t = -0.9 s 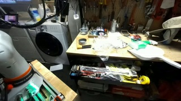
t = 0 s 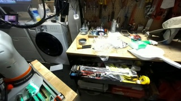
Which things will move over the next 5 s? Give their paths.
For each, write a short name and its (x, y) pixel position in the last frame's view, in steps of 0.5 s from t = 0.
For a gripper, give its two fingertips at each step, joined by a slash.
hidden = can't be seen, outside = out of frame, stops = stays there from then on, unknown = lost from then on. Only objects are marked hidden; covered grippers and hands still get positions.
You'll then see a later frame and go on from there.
gripper: (63, 22)/(58, 17) (63, 22)/(58, 17) (69, 24)/(63, 20) (85, 27)/(77, 25) (91, 30)/(82, 28) (94, 34)/(86, 32) (95, 34)/(86, 32) (96, 35)/(88, 34) (98, 37)/(91, 37) (97, 39)/(92, 38) (96, 39)/(93, 39)

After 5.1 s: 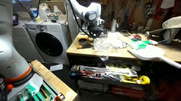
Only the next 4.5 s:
small yellow and black object: (93, 40) (94, 37) (88, 29) (83, 28) (82, 32) (82, 35) (83, 36) stops
gripper: (96, 39)/(94, 39) (96, 36)/(94, 36) (88, 29)/(86, 28) (82, 31)/(80, 30) (82, 35)/(80, 34) (83, 37)/(81, 35) (86, 38)/(81, 35) (90, 36)/(83, 33) (91, 31)/(83, 30) (89, 28)/(80, 28)

